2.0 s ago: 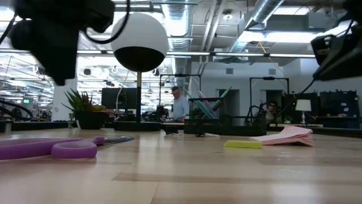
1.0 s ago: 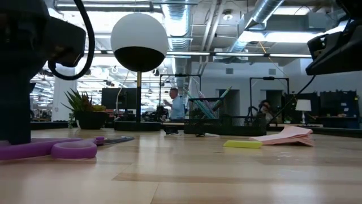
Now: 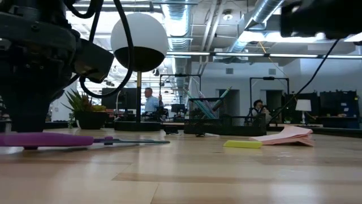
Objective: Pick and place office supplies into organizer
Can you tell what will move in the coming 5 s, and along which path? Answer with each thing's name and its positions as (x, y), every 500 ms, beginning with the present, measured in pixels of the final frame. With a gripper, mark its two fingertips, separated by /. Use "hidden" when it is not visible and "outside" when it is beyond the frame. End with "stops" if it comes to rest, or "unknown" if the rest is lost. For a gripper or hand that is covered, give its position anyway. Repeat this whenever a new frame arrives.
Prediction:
purple-handled scissors: (71, 140) (95, 116) (124, 98) (139, 91) (148, 88) (153, 93) (157, 95) (158, 93) (159, 91) (163, 89) (175, 78)
robot's left gripper: (35, 159)/(35, 159) (93, 117)/(93, 117) (100, 111)/(100, 111) (118, 101)/(118, 101) (126, 103)/(126, 103) (132, 105)/(132, 104) (133, 104)/(133, 104) (137, 102)/(137, 102) (137, 102)/(137, 101) (141, 104)/(147, 99) (173, 70)/(179, 62)
robot's right gripper: (290, 18)/(282, 19) (220, 64)/(205, 60) (171, 112)/(168, 88) (166, 110)/(166, 98) (178, 108)/(178, 101) (180, 107)/(180, 100) (178, 108)/(178, 103) (178, 108)/(178, 102) (178, 107)/(178, 106) (180, 106)/(180, 106) (187, 106)/(187, 106)

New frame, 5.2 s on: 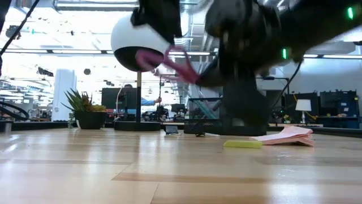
purple-handled scissors: (182, 71) (218, 19) (215, 25) (208, 63) (204, 88) (201, 99) stops
robot's left gripper: (172, 46)/(178, 40) outside outside outside outside outside outside (142, 12)/(146, 12) (141, 11)/(144, 11) stops
robot's right gripper: (198, 86)/(198, 86) (218, 26)/(218, 26) (212, 30)/(212, 30) (204, 64)/(204, 64) (202, 91)/(203, 91) (203, 94)/(207, 94) (202, 61)/(206, 61) (209, 91)/(205, 93) (195, 133)/(191, 130) (201, 136)/(198, 133) (198, 133)/(195, 132)

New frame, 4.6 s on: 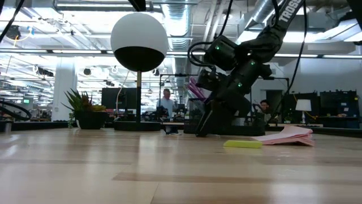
small black binder clip: (205, 135) (205, 135) (199, 119) (197, 109) (205, 118) (205, 124) (205, 128) stops
robot's left gripper: (139, 12)/(142, 11) (139, 12)/(142, 11) (139, 12)/(142, 11) (139, 12)/(142, 11) (139, 11)/(142, 10) (139, 11)/(142, 10) (138, 12)/(142, 10) (138, 12)/(142, 10) (138, 12)/(142, 10) (137, 10)/(141, 9) (135, 6)/(138, 4)
robot's right gripper: (201, 135)/(197, 133) (199, 135)/(197, 134) (191, 129)/(190, 128) (190, 99)/(193, 97) (201, 117)/(204, 113) (200, 119)/(204, 112) (189, 113)/(192, 108) (173, 105)/(181, 105) (165, 119)/(175, 118) (159, 115)/(169, 117) (164, 117)/(176, 119)

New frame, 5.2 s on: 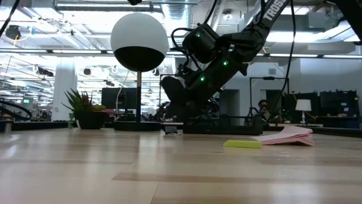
large black binder clip: (171, 130) (171, 130) (171, 130) (171, 130) (171, 130) (172, 130) (172, 130) (171, 130) (177, 113) (190, 115) (195, 117)
robot's left gripper: (134, 6)/(138, 4) (134, 6)/(138, 4) (134, 6)/(138, 4) (134, 6)/(138, 3) (134, 5)/(137, 3) (131, 1)/outside outside outside outside outside outside
robot's right gripper: (167, 117)/(178, 119) (167, 120)/(177, 121) (166, 119)/(178, 121) (164, 116)/(177, 118) (157, 130)/(170, 131) (156, 138)/(170, 136) (162, 142)/(176, 138) (164, 144)/(171, 143) (172, 120)/(179, 119) (191, 112)/(196, 108) (192, 115)/(198, 111)

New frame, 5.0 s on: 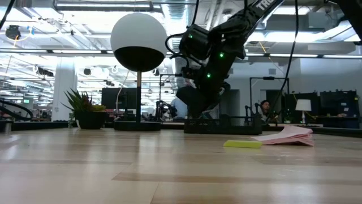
large black binder clip: (195, 117) (196, 125) (197, 127) stops
yellow sticky note pad: (243, 144) (243, 144) (243, 144) (243, 144) (243, 144) (243, 144) (246, 144) (248, 143) (250, 143) (249, 142) (218, 104)
robot's left gripper: outside outside outside outside outside (237, 43)/(243, 32) (260, 128)/(263, 131) (248, 138)/(251, 141) (249, 163)/(253, 168) (246, 165)/(248, 166) (224, 103)/(225, 103)
robot's right gripper: (192, 115)/(198, 111) (195, 120)/(203, 116) (195, 87)/(200, 86) (273, 50)/(272, 55) (299, 83)/(296, 90) (305, 77)/(301, 85) (307, 74)/(303, 83) stops

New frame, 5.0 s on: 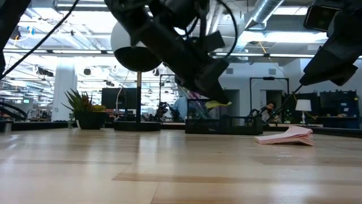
yellow sticky note pad: (218, 104) (206, 107) (197, 112) (194, 120) (193, 126) stops
pink sticky note pad: (286, 137) (286, 137) (286, 137) (286, 137) (286, 137) (286, 137) (282, 137) (273, 135) (263, 135) (261, 125) (266, 134)
robot's left gripper: (224, 103)/(225, 103) (211, 104)/(212, 104) (202, 110)/(205, 112) (196, 112)/(201, 115) (215, 73)/(221, 74) (212, 71)/(217, 73) (209, 72)/(213, 74) (208, 73)/(212, 75) (207, 74)/(211, 76) (204, 71)/(208, 74) (202, 71)/(206, 73)
robot's right gripper: (306, 73)/(302, 82) (306, 73)/(302, 82) (306, 73)/(302, 82) (306, 73)/(302, 82) (351, 102)/(338, 108) (339, 128)/(317, 126) (317, 138)/(299, 130) (293, 146)/(282, 136) (284, 143)/(283, 142) (268, 112)/(268, 112) (257, 79)/(257, 79)

